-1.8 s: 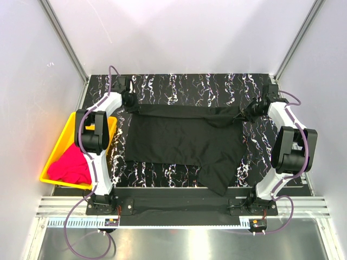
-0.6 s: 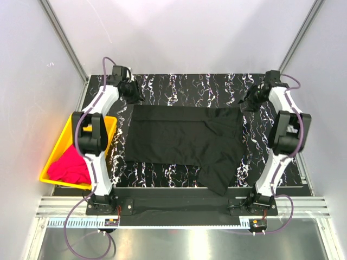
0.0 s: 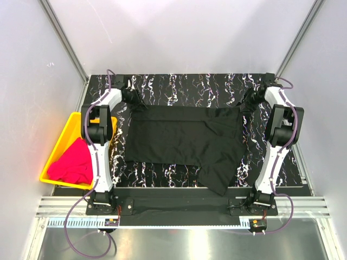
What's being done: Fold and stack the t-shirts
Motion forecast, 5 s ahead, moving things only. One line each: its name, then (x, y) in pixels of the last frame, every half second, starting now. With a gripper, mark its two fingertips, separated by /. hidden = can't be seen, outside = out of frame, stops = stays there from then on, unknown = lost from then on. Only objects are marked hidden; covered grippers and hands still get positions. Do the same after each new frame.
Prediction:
robot's left gripper: (143, 110)/(147, 108) (143, 109)/(146, 107) (143, 109)/(146, 106) (143, 121)/(148, 119) (139, 147)/(144, 146) stops
robot's right gripper: (236, 106)/(241, 111) (238, 110)/(238, 110) (240, 107)/(244, 111) (237, 109)/(247, 112) (217, 132)/(223, 131) (219, 128)/(223, 127) (220, 116)/(225, 115) (220, 109)/(228, 109) (217, 111)/(224, 115) (214, 112)/(217, 115) (215, 116)/(215, 116)

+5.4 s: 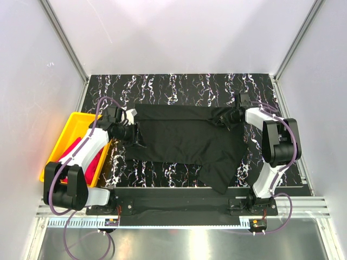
robot's left gripper: (141, 147)/(146, 146) (141, 146)/(146, 146) (145, 131)/(150, 129) (144, 114)/(148, 111) (140, 113)/(144, 110) (144, 109)/(149, 106) (154, 130)/(159, 128) (155, 130)/(160, 128) (155, 130)/(160, 129) (155, 130)/(160, 129) (159, 132)/(164, 131)
robot's right gripper: (217, 125)/(217, 125) (211, 126)/(214, 132) (230, 108)/(235, 111) (236, 111)/(236, 111) (240, 107)/(242, 108) (239, 100)/(248, 105) (232, 117)/(238, 120) (230, 122)/(235, 124) (230, 124)/(230, 124) (230, 127)/(230, 127) (229, 133)/(229, 133)

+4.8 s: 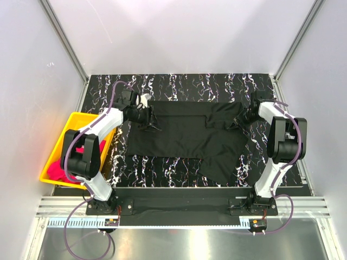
black t-shirt: (191, 134) (191, 134) (191, 134) (191, 129) (191, 120) stops
robot's left gripper: (156, 131)/(161, 129) (164, 133)/(169, 132) (151, 114)/(156, 111) (143, 115)/(148, 111) (142, 105)/(146, 100) (140, 108)/(149, 104) (129, 145)/(136, 140) (129, 145)/(134, 140) (128, 142)/(132, 137) (131, 139)/(131, 138) (131, 139)/(131, 139)
robot's right gripper: (229, 129)/(229, 129) (228, 133)/(230, 137) (238, 104)/(244, 109) (237, 110)/(238, 112) (234, 94)/(237, 97) (237, 95)/(248, 102) (224, 134)/(239, 143) (221, 145)/(230, 155) (219, 148)/(229, 158) (222, 152)/(231, 161) (224, 157)/(230, 162)

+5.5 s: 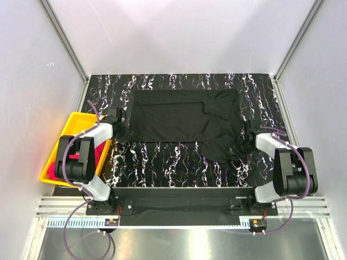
black t-shirt: (191, 120) (191, 125) (188, 126) (187, 119) (187, 117) (187, 116) (187, 116) (187, 116) (187, 118) (194, 127) (197, 132)
robot's left gripper: (131, 139)/(131, 139) (129, 145)/(129, 145) (129, 145)/(129, 145) (133, 122)/(133, 122) (132, 115)/(132, 115) (133, 118)/(133, 118) (127, 116)/(133, 113) (143, 119)/(149, 118) (144, 131)/(150, 130) (165, 155)/(170, 154) (179, 161)/(184, 160)
robot's right gripper: (226, 158)/(226, 158) (229, 161)/(229, 161) (232, 155)/(232, 155) (231, 114)/(231, 114) (226, 106)/(226, 106) (229, 107)/(229, 107) (228, 102)/(233, 106) (234, 120)/(240, 125) (228, 126)/(233, 132) (228, 119)/(234, 125) (228, 104)/(238, 110)

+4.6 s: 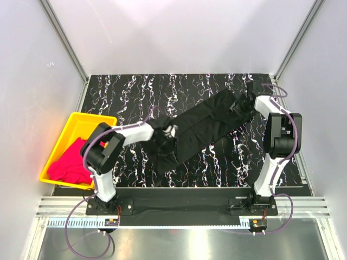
black t-shirt: (196, 129) (196, 132) (193, 134) (189, 125) (181, 127) (176, 129) (178, 129) stops
robot's left gripper: (172, 162)/(178, 162) (175, 151)/(181, 151) (157, 143)/(167, 141) (164, 140)/(177, 139) (166, 145)/(179, 143) (168, 157)/(181, 154) (170, 156)/(184, 154) (147, 175)/(159, 170) (154, 174)/(162, 169) (156, 174)/(161, 171) (158, 173)/(158, 173)
robot's right gripper: (229, 113)/(236, 119) (221, 105)/(235, 113) (211, 111)/(225, 118) (195, 98)/(209, 100) (174, 103)/(187, 100) (183, 91)/(197, 93) (206, 110)/(220, 117) (203, 174)/(211, 178) (203, 174)/(209, 177) (201, 173)/(204, 175) (202, 175)/(202, 175)

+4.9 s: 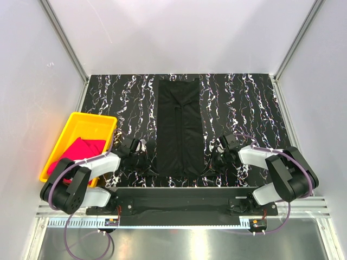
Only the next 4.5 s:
black t-shirt: (180, 129) (179, 117) (179, 110) (179, 108) (179, 107) (179, 107) (180, 109) (179, 122) (177, 136) (177, 136)
robot's left gripper: (158, 174)/(158, 174) (163, 138)/(163, 138) (161, 112)/(161, 112) (158, 108)/(158, 108) (155, 100)/(160, 97) (163, 117)/(169, 115) (162, 130)/(166, 128) (162, 145)/(167, 144) (154, 159)/(165, 156) (151, 173)/(157, 164)
robot's right gripper: (202, 175)/(202, 175) (198, 137)/(198, 137) (199, 109)/(199, 109) (198, 107)/(198, 107) (200, 95)/(202, 99) (201, 112)/(204, 114) (193, 124)/(193, 124) (199, 144)/(199, 144) (205, 156)/(213, 161) (208, 164)/(212, 170)

